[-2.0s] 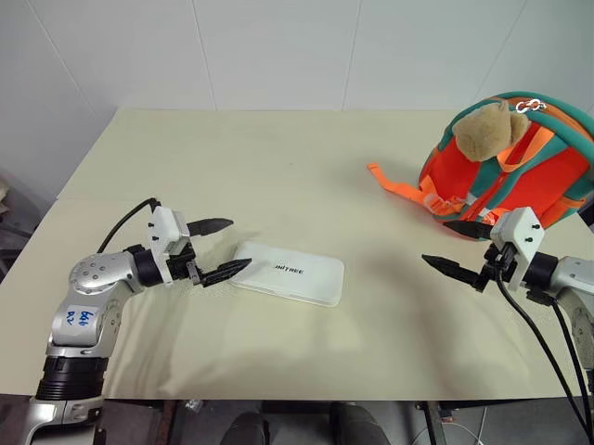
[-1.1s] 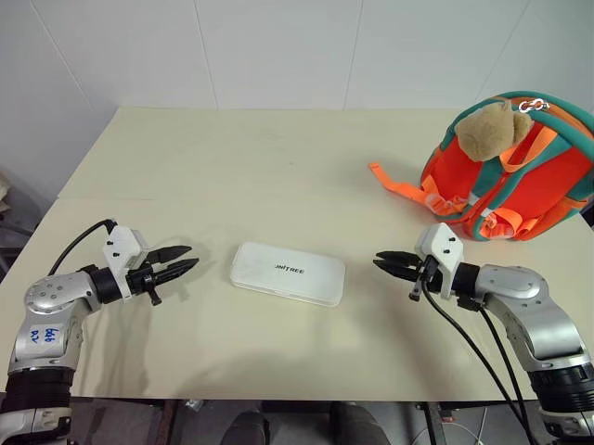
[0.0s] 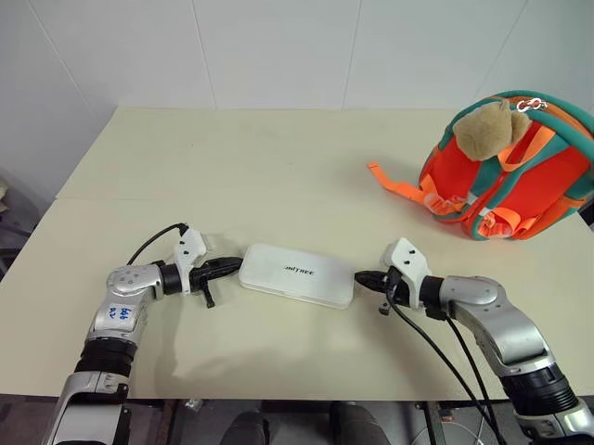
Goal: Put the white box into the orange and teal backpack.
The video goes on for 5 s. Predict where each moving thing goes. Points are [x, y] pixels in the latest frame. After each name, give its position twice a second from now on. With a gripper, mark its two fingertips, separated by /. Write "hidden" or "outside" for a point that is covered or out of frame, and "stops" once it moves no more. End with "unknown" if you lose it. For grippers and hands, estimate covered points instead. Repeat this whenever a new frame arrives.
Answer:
white box: [297, 275] [303, 276] [311, 279] [317, 285] [321, 287] [325, 290] [322, 289] [321, 285] stops
left gripper: [242, 260]/[243, 262] [245, 265]/[246, 269] [251, 275]/[252, 280] [256, 282]/[257, 287] [258, 283]/[259, 287] [260, 284]/[261, 288] [261, 282]/[262, 286] [261, 287]/[262, 291] [252, 288]/[253, 292] [237, 287]/[242, 293] [242, 289]/[249, 291]
right gripper: [355, 273]/[354, 277] [371, 268]/[369, 271] [365, 263]/[364, 268] [361, 261]/[359, 264] [374, 269]/[372, 272] [386, 277]/[384, 280] [383, 287]/[381, 291] [378, 278]/[377, 282] [381, 274]/[381, 280] [388, 270]/[384, 280] [385, 269]/[377, 280]

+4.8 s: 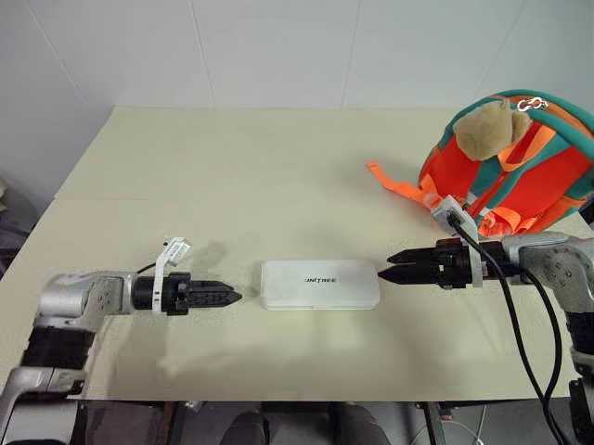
white box: [320, 284] [320, 284] [326, 284] [333, 284] [334, 283] [335, 282] [346, 282] [358, 282] [360, 282] [357, 282] [355, 281]
left gripper: [234, 288]/[242, 297] [253, 291]/[259, 283] [264, 295]/[269, 286] [275, 298]/[280, 290] [276, 294]/[281, 286] [277, 283]/[282, 275] [289, 281]/[295, 273] [301, 279]/[308, 271] [303, 278]/[312, 272] [303, 279]/[311, 276] [301, 279]/[309, 276]
right gripper: [386, 260]/[378, 274] [382, 284]/[377, 287] [375, 286]/[368, 291] [367, 290]/[359, 297] [365, 297]/[355, 308] [362, 300]/[354, 312] [353, 300]/[346, 313] [344, 300]/[338, 313] [355, 280]/[348, 294] [405, 281]/[398, 283] [401, 285]/[395, 287]

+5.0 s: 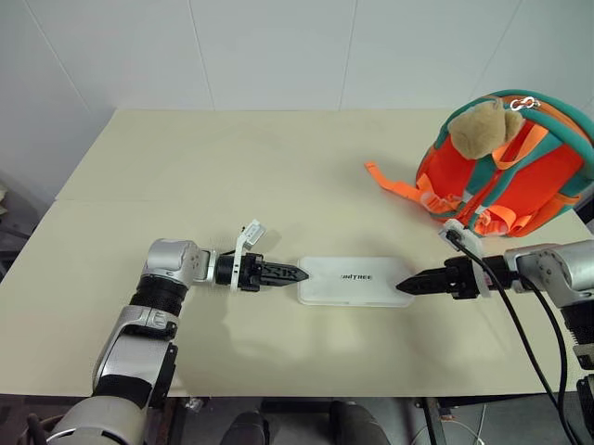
white box: [355, 281] [346, 282] [338, 284] [333, 288] [326, 280] [307, 258] [294, 251] [288, 253] [279, 256] [271, 257] [263, 252]
orange and teal backpack: [511, 167] [511, 167] [511, 167] [511, 167] [511, 167] [511, 167] [511, 167] [501, 157] [492, 154] [482, 154] [478, 152]
tan plush zipper charm: [484, 130] [492, 131] [492, 131] [488, 130] [486, 130] [493, 130] [486, 130] [474, 113] [459, 109] [444, 110] [437, 102]
left gripper: [301, 279]/[309, 276] [305, 278]/[316, 275] [310, 281]/[321, 279] [308, 290]/[317, 289] [300, 289]/[307, 289] [281, 271]/[288, 271] [268, 263]/[274, 267] [262, 265]/[268, 270] [255, 268]/[260, 274] [249, 269]/[255, 275] [241, 263]/[247, 269]
right gripper: [401, 285]/[395, 287] [392, 286]/[385, 290] [391, 282]/[379, 293] [390, 279]/[374, 293] [389, 280]/[374, 293] [415, 268]/[399, 277] [513, 223]/[479, 230] [508, 187]/[476, 188] [491, 172]/[463, 172] [457, 169]/[432, 169] [433, 154]/[418, 153]

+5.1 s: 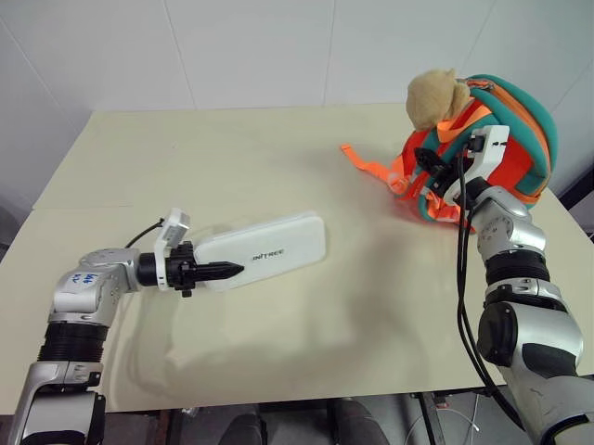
white box: [261, 251] [236, 235] [200, 259] [198, 227] [206, 172] [246, 154] [244, 172] [284, 193] hidden hidden hidden
orange and teal backpack: [477, 151] [418, 163] [381, 207] [371, 214] [365, 218] [364, 219] [366, 220] [365, 224] [363, 224] [361, 223] [357, 224]
tan plush zipper charm: [435, 100] [351, 115] [342, 167] [332, 191] [328, 211] [328, 213] [326, 214] [322, 220] [316, 218] stops
left gripper: [239, 261]/[245, 268] [217, 246]/[222, 251] [184, 270]/[188, 275] [182, 243]/[187, 250] [186, 201]/[189, 210] [222, 176]/[225, 186] [221, 176]/[220, 191] [269, 190]/[266, 205] [310, 205]/[304, 218] [333, 194]/[315, 226] [307, 180]/[291, 223]
right gripper: [428, 151]/[415, 150] [355, 171]/[344, 175] [382, 232]/[373, 239] [366, 249]/[357, 256] [355, 259]/[347, 265] [353, 261]/[344, 268] [351, 261]/[343, 268] [343, 261]/[335, 267] [336, 261]/[328, 267] [333, 261]/[324, 267] [331, 261]/[323, 267]

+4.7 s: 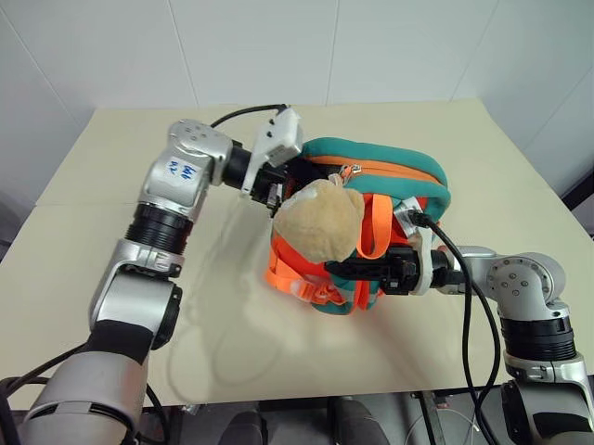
tan plush zipper charm: [319, 221] [312, 223] [306, 224] [307, 224] [315, 222] [259, 194] [235, 194] [244, 223] [252, 239] [259, 233] [265, 227]
left gripper: [333, 183]/[313, 222] [290, 179]/[276, 225] [264, 178]/[255, 231] [306, 189]/[296, 248] [314, 189]/[318, 232] [260, 169]/[265, 197] [236, 173]/[242, 194] [244, 204]/[252, 224] [247, 226]/[253, 252] [227, 248]/[235, 284] [208, 271]/[217, 315]
right gripper: [332, 260]/[324, 266] [331, 261]/[322, 268] [329, 262]/[321, 269] [328, 261]/[319, 268] [326, 262]/[317, 269] [324, 263]/[316, 270] [325, 263]/[317, 269] [328, 260]/[320, 266] [342, 256]/[334, 265] [394, 259]/[387, 281] [445, 262]/[440, 298]

